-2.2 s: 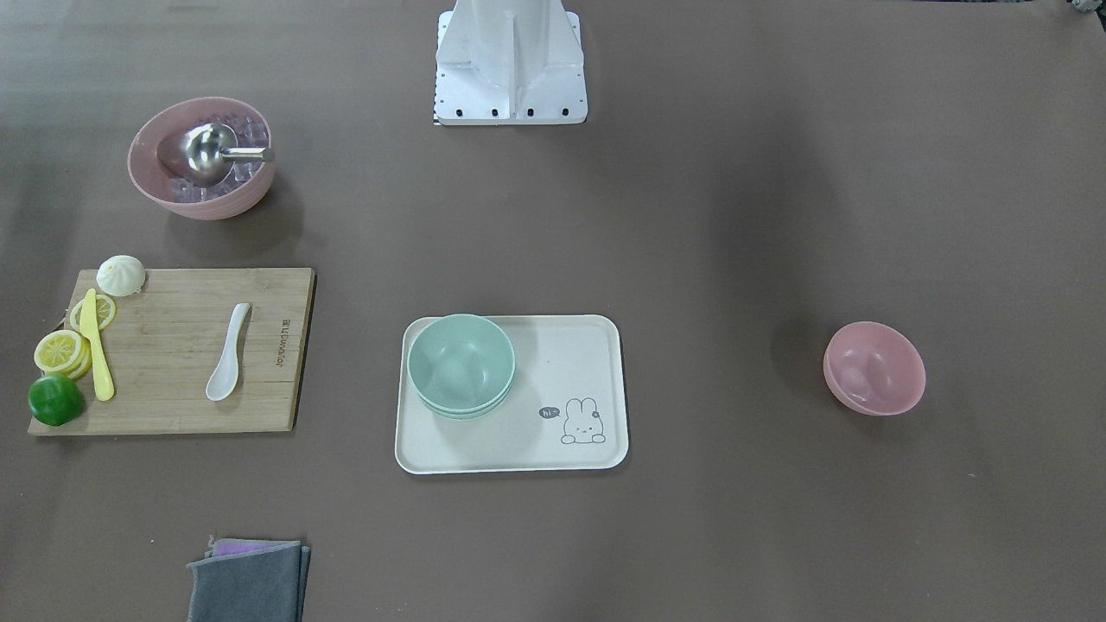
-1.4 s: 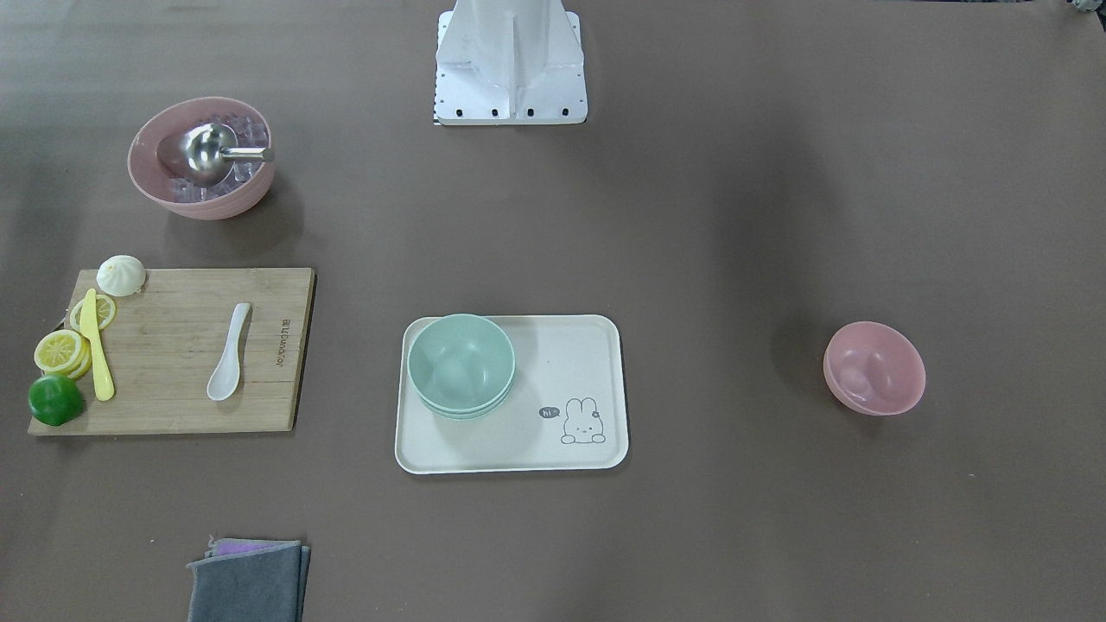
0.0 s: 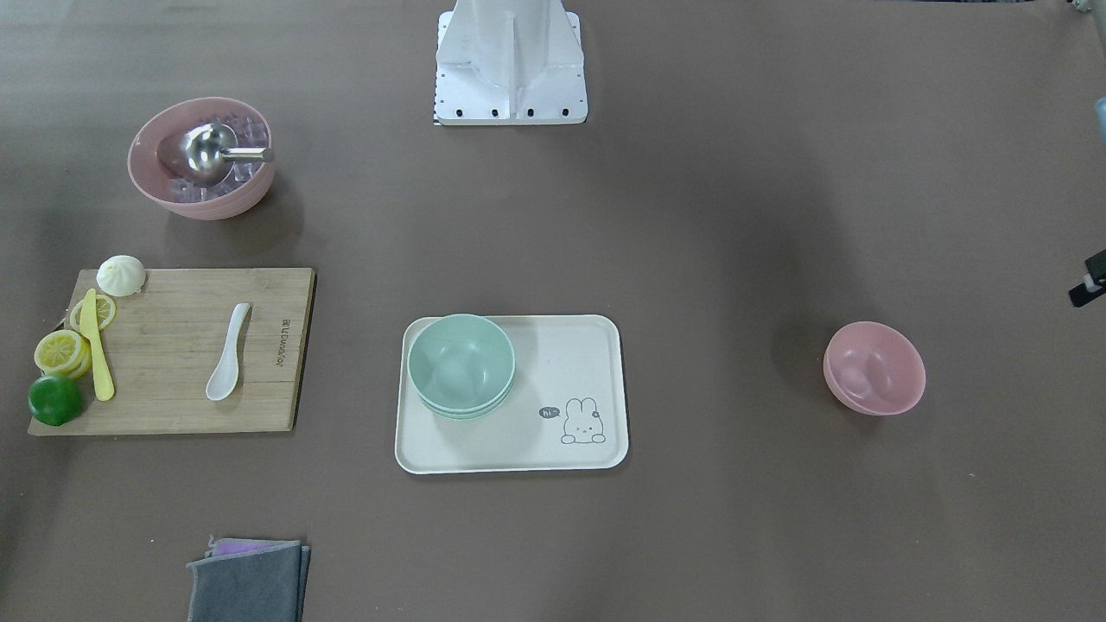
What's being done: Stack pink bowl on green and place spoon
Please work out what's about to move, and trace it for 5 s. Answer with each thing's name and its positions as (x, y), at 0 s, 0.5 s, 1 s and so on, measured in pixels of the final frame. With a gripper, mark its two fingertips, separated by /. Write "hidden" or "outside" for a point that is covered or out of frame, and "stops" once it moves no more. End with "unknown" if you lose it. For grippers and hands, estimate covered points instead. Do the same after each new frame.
small pink bowl: (874, 368) (874, 368) (874, 368) (870, 369) (860, 372) (841, 374) (719, 358) (596, 342) (493, 330) (476, 342) (461, 353)
robot's left gripper: outside/(1080, 301) (1022, 347)/(957, 338) (958, 371)/(901, 361) (920, 370)/(889, 363) (908, 370)/(906, 369) (889, 385)/(886, 385) (811, 371)/(808, 371) (630, 310)/(627, 310) (547, 326)/(544, 326) (526, 332)/(524, 333) (517, 345)/(514, 345)

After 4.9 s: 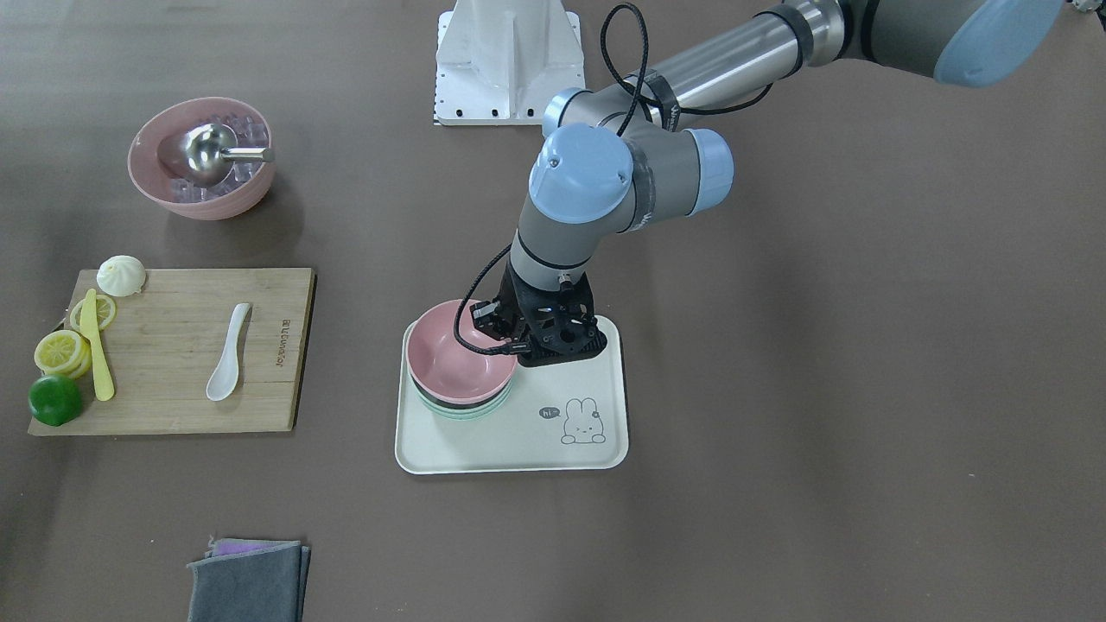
robot's left gripper: (516, 342)/(513, 343) (518, 355)/(515, 355) (511, 348)/(509, 349) (509, 347)/(506, 348) (516, 349)/(491, 350) (565, 350)/(499, 348) (764, 362)/(701, 350) (1012, 360)/(950, 337) outside/(1096, 310) outside/(1104, 305) outside/(1104, 304)
robot's right gripper: outside outside outside outside outside outside (37, 322)/outside (167, 340)/(99, 339) (242, 336)/(181, 331) (258, 330)/(220, 328) (256, 331)/(222, 329)

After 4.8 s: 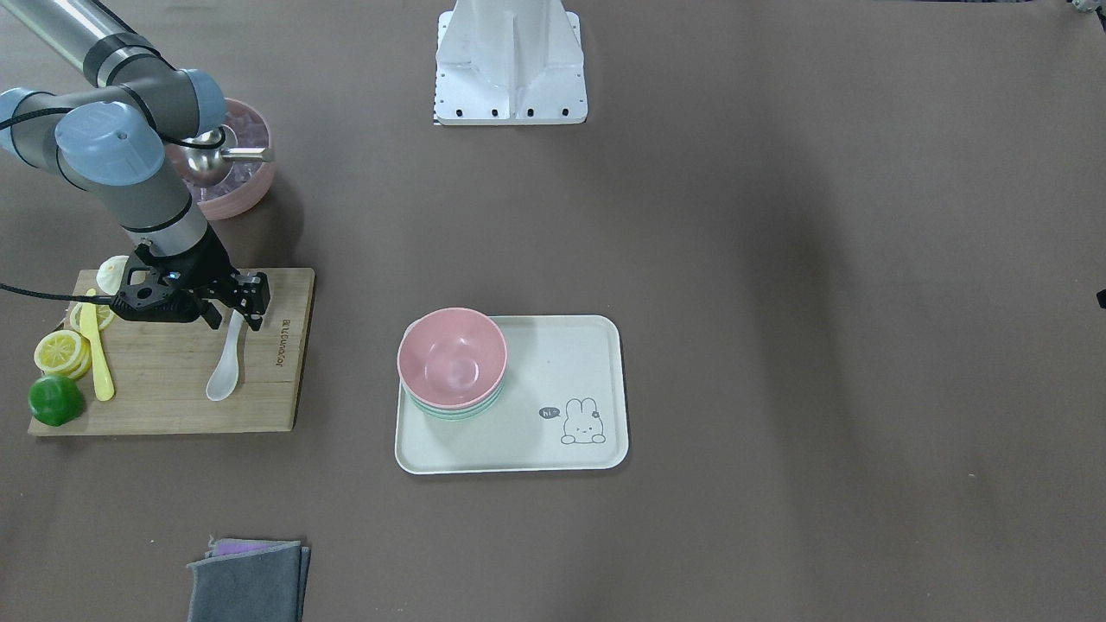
white soup spoon: (226, 356) (226, 356) (254, 360) (303, 369) (355, 374) (415, 370) (475, 367) (454, 354) (446, 356) (449, 349) (451, 341)
robot's right gripper: (258, 330)/(222, 328) (255, 331)/(223, 329) (252, 330)/(241, 330) (305, 344)/(292, 343) (380, 341)/(367, 339) (476, 347)/(463, 345) (500, 341)/(488, 339) (476, 327)/(463, 324) (467, 330)/(454, 327) (474, 338)/(442, 332) (465, 355)/(397, 340)

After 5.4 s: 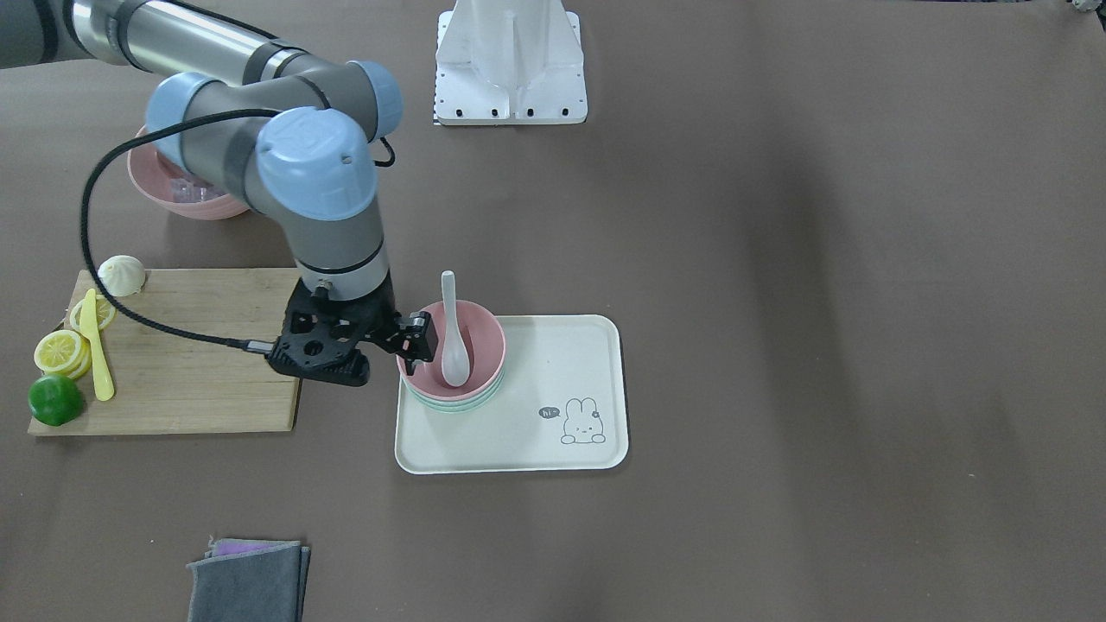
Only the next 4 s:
robot's right gripper: (406, 376)/(333, 363) (218, 398)/(133, 394) outside outside outside outside outside outside outside

